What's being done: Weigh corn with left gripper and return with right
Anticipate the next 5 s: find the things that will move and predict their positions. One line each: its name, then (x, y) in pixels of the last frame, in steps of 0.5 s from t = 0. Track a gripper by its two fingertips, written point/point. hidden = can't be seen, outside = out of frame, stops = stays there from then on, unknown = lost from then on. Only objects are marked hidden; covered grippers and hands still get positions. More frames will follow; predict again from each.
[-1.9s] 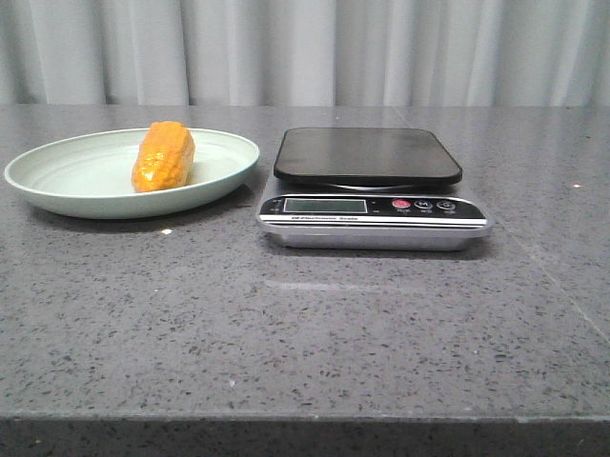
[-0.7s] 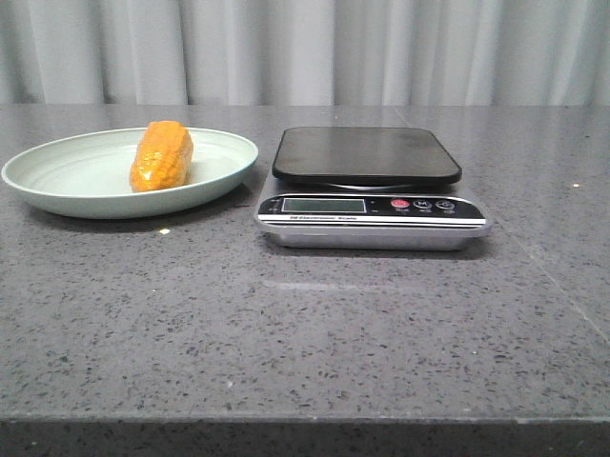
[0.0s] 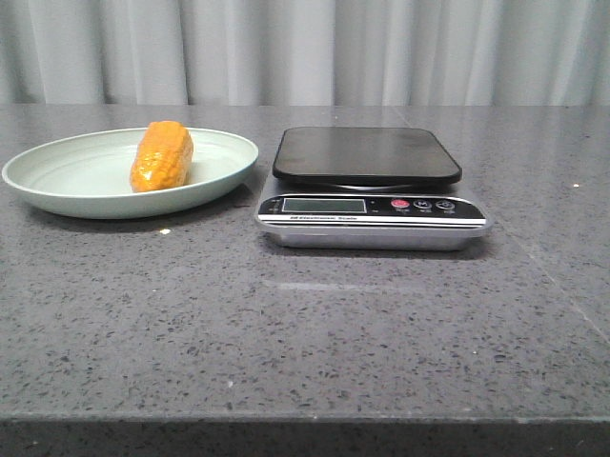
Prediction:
orange corn cob: (163, 157) (163, 157) (163, 157) (163, 157) (163, 157) (156, 158) (199, 114) (279, 42) (353, 87) (352, 121) (361, 123)
left gripper: outside outside outside (107, 78)/(204, 89) (99, 111)/(201, 121) (105, 164)/(193, 166) (166, 141)/(238, 136) (254, 68)/(320, 60) (323, 121)/(392, 117) (318, 137)/(392, 137) (321, 95)/(407, 92)

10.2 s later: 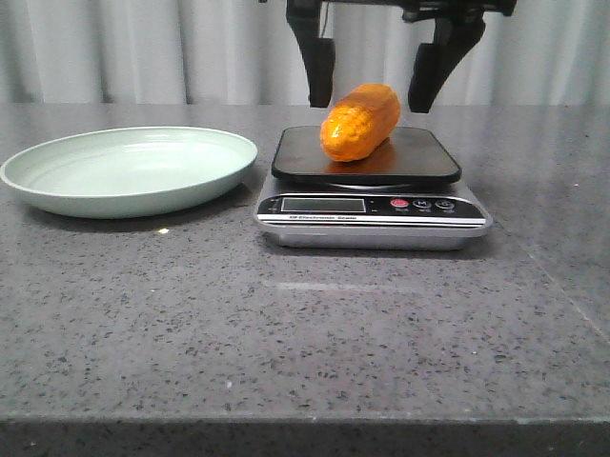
orange corn cob: (361, 123) (285, 126) (210, 129) (134, 132) (140, 156) stops
right gripper: (319, 106)/(419, 111) (246, 117)/(336, 123) (172, 128)/(253, 134) (98, 139)/(169, 145) (88, 144)/(178, 151) outside outside outside outside outside outside

